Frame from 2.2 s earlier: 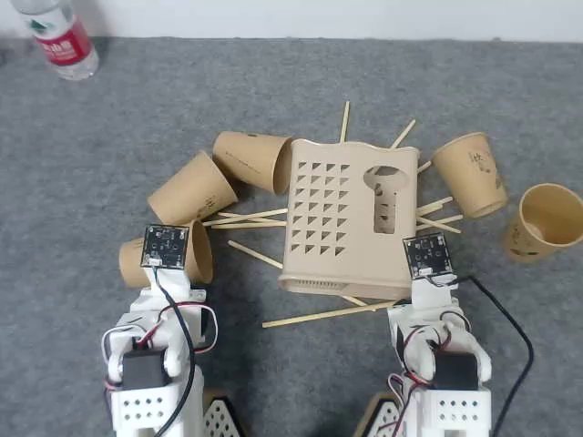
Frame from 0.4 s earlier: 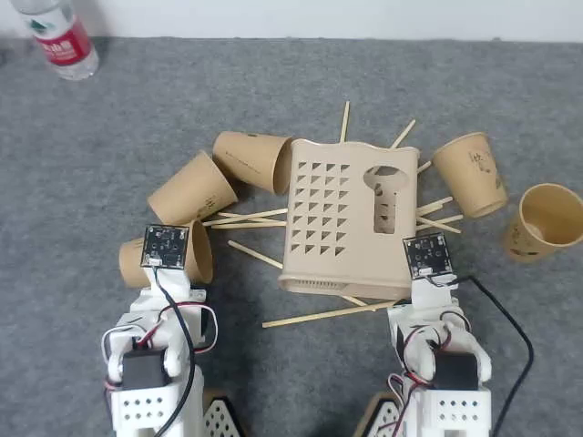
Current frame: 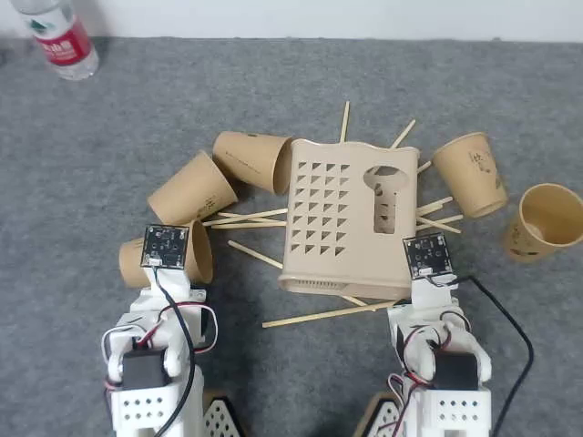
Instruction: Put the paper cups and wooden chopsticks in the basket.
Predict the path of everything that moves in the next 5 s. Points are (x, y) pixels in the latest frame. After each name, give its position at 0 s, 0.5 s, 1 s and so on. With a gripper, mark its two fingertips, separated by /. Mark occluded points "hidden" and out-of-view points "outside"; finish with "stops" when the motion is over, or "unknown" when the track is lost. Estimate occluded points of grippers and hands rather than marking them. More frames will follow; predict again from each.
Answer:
left gripper: (175, 266)/(182, 266) (175, 266)/(182, 266) (175, 266)/(182, 266) (175, 266)/(182, 266) (175, 266)/(182, 266) (175, 266)/(182, 266) (175, 266)/(182, 266) (175, 266)/(182, 266) (183, 266)/(190, 267) (195, 267)/(203, 269) (187, 262)/(194, 264)
right gripper: (406, 278)/(414, 277) (406, 278)/(414, 277) (406, 278)/(414, 277) (406, 278)/(414, 277) (406, 278)/(414, 277) (406, 278)/(414, 277) (406, 278)/(414, 277) (406, 278)/(414, 277) (410, 273)/(417, 272) (417, 266)/(424, 265) (420, 259)/(432, 257)

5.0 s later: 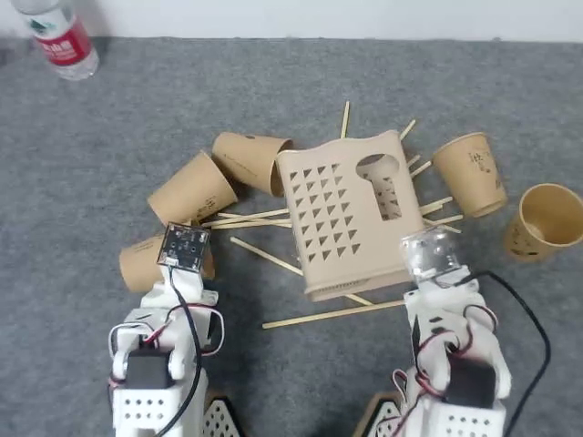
beige plastic basket: (354, 215) (355, 217) (355, 217) (355, 217) (355, 217) (354, 217) (352, 217) (349, 217) (346, 195) (343, 173) (344, 166)
left gripper: (187, 262)/(194, 264) (169, 237)/(185, 239) (170, 214)/(193, 217) (173, 216)/(209, 214) (180, 221)/(232, 217) (178, 219)/(236, 216) (179, 220)/(236, 216) (180, 221)/(236, 217) (181, 223)/(237, 219) stops
right gripper: (420, 259)/(432, 257) (430, 255)/(465, 243) (429, 214)/(465, 204) (398, 169)/(434, 155) (379, 163)/(413, 149) (377, 169)/(410, 156) (377, 173)/(405, 160) (377, 178)/(401, 164) (385, 154)/(408, 143) (392, 131)/(415, 121) (400, 121)/(422, 112)

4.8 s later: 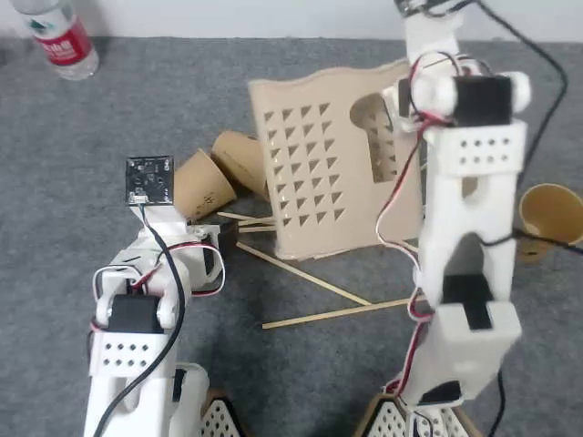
beige plastic basket: (341, 160) (349, 174) (356, 187) (359, 204) (344, 233) (350, 238) (353, 239) (351, 238) (358, 243) (356, 224) (354, 206)
left gripper: (183, 225)/(238, 222) (183, 225)/(238, 222) (183, 226)/(238, 223) (183, 222)/(239, 219) (191, 198)/(246, 193) (228, 174)/(287, 170) (272, 189)/(332, 183) (275, 194)/(334, 185) (285, 202)/(331, 197) (290, 190)/(323, 187) (294, 178)/(315, 177)
right gripper: (396, 117)/(419, 108) (405, 127)/(427, 117) (414, 138)/(435, 126) (418, 157)/(438, 141) (406, 199)/(426, 172) (407, 201)/(425, 173) (408, 201)/(425, 174) (408, 200)/(425, 173) (409, 201)/(427, 175) (406, 201)/(433, 177) (404, 200)/(439, 179)

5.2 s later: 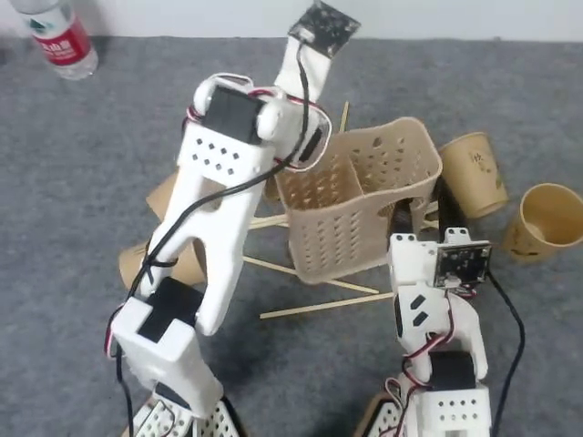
beige plastic basket: (353, 198) (353, 205) (353, 211) stops
brown paper cup: (544, 223) (544, 223) (544, 223) (544, 223) (544, 223) (544, 223) (544, 223) (544, 223) (544, 223) (538, 222) (527, 181)
left gripper: (296, 173)/(312, 173) (296, 159)/(336, 156) (296, 145)/(360, 138) (285, 146)/(350, 142) (251, 146)/(317, 145) (176, 176)/(244, 172) (132, 217)/(195, 206) (130, 237)/(191, 221) stops
right gripper: (403, 200)/(442, 179) (403, 207)/(438, 190) (404, 214)/(435, 201) (412, 228)/(445, 216) (426, 245)/(460, 230) (451, 213)/(492, 197) (503, 187)/(545, 175) (529, 197)/(568, 188) (522, 212)/(559, 204) (512, 219)/(539, 212) (492, 183)/(512, 177)

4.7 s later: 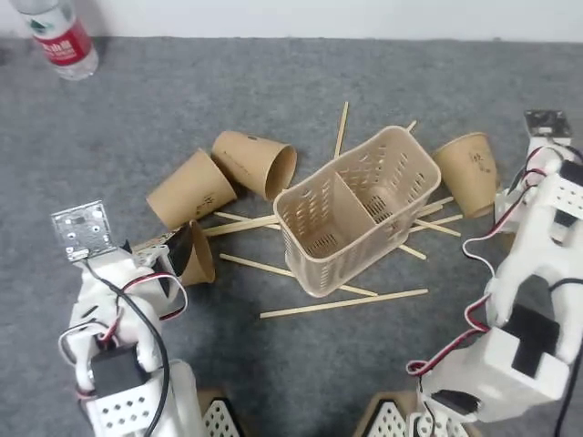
brown paper cup: (535, 221) (522, 153) (509, 86) (450, 133) (416, 160) (395, 172) (391, 177) stops
brown paper cup: (471, 174) hidden hidden hidden (471, 174) (471, 174) (471, 174) (471, 174) (470, 175) (483, 185) (504, 202)
right gripper: (508, 219)/(528, 214) (481, 159)/(502, 152) (454, 99)/(475, 90) (404, 151)/(423, 140) (388, 174)/(414, 155) (424, 161)/(458, 141) (467, 142)/(502, 132) (472, 140)/(505, 133) (464, 146)/(494, 135) (494, 165)/(520, 154) (549, 193)/(571, 183)

